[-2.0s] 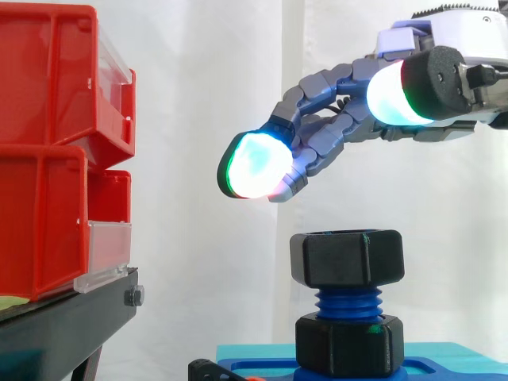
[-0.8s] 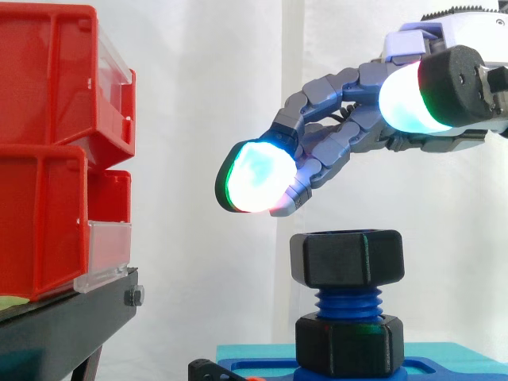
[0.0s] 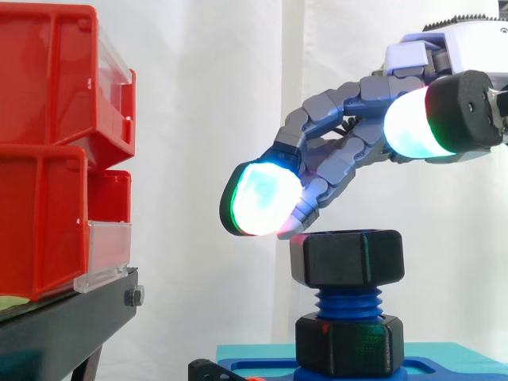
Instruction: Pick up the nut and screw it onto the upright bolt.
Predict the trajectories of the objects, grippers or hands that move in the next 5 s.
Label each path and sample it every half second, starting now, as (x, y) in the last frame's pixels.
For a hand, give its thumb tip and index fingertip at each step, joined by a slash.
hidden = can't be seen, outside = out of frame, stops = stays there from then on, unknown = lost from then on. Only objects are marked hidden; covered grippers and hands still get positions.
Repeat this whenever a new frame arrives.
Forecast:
five-fingered robot hand: (385, 128)/(248, 231) (386, 134)/(256, 238) (389, 158)/(264, 258) (387, 163)/(280, 266) (382, 165)/(306, 270) (370, 174)/(352, 264) (361, 153)/(356, 235) (355, 131)/(283, 221) (358, 132)/(246, 218) (372, 144)/(245, 232) (381, 147)/(251, 238)

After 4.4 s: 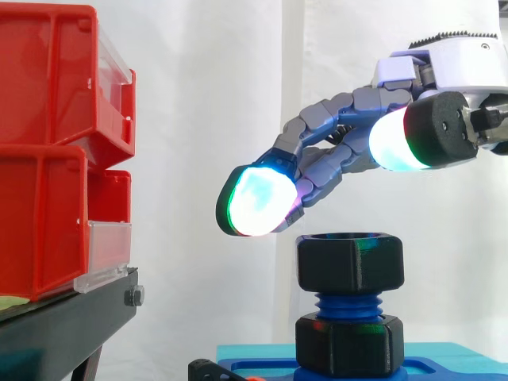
five-fingered robot hand: (371, 143)/(244, 231) (379, 146)/(250, 237) (388, 150)/(256, 243) (396, 154)/(263, 250) (397, 160)/(272, 256) (398, 165)/(281, 262) (393, 173)/(309, 262) (387, 180)/(341, 259) (381, 188)/(374, 257) (366, 139)/(294, 228) (363, 131)/(217, 184)

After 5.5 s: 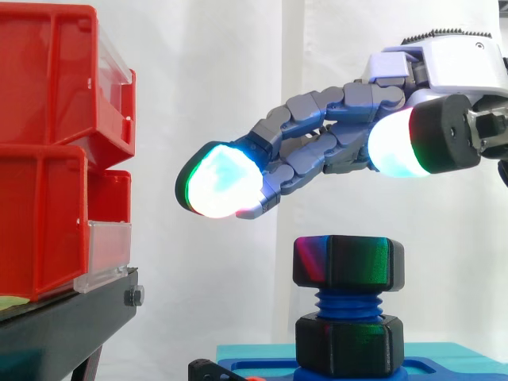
five-fingered robot hand: (369, 146)/(203, 210) (395, 174)/(222, 249) (399, 174)/(225, 251) (405, 178)/(238, 262) (408, 180)/(253, 272) (402, 181)/(270, 275) (393, 186)/(297, 280) (390, 189)/(321, 282) (378, 159)/(316, 256) (358, 110)/(294, 213) (368, 124)/(266, 219)

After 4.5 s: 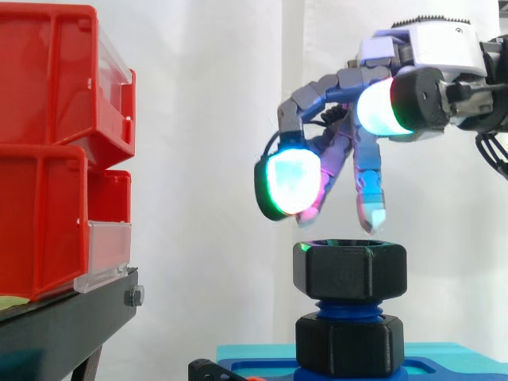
five-fingered robot hand: (358, 110)/(294, 213) (368, 124)/(266, 219) (378, 138)/(238, 224) (389, 157)/(229, 240) (402, 179)/(238, 263) (408, 193)/(258, 279) (404, 195)/(294, 285) (399, 196)/(329, 291) (387, 172)/(353, 262) (376, 138)/(322, 224) (370, 103)/(245, 190)

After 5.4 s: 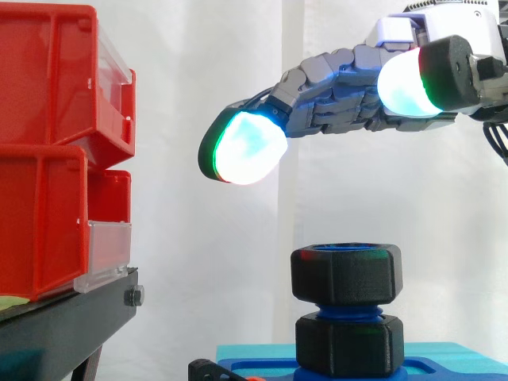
five-fingered robot hand: (379, 86)/(231, 179) (393, 106)/(241, 221) (383, 121)/(248, 241) (373, 137)/(254, 262) (368, 146)/(289, 277) (364, 164)/(360, 265) (364, 165)/(350, 257) (355, 136)/(284, 247) (362, 157)/(252, 255) (370, 176)/(241, 267) (377, 185)/(263, 280)

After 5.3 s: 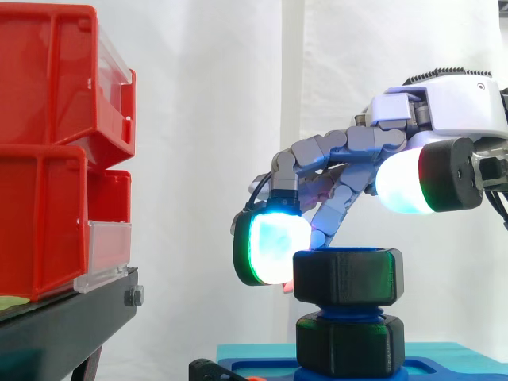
five-fingered robot hand: (377, 183)/(278, 283) (369, 187)/(315, 282) (359, 184)/(327, 268) (357, 161)/(281, 244) (363, 144)/(236, 223) (381, 162)/(243, 250) (392, 177)/(243, 269) (393, 178)/(244, 272) (391, 179)/(263, 278) (387, 183)/(291, 287) (379, 186)/(334, 283)

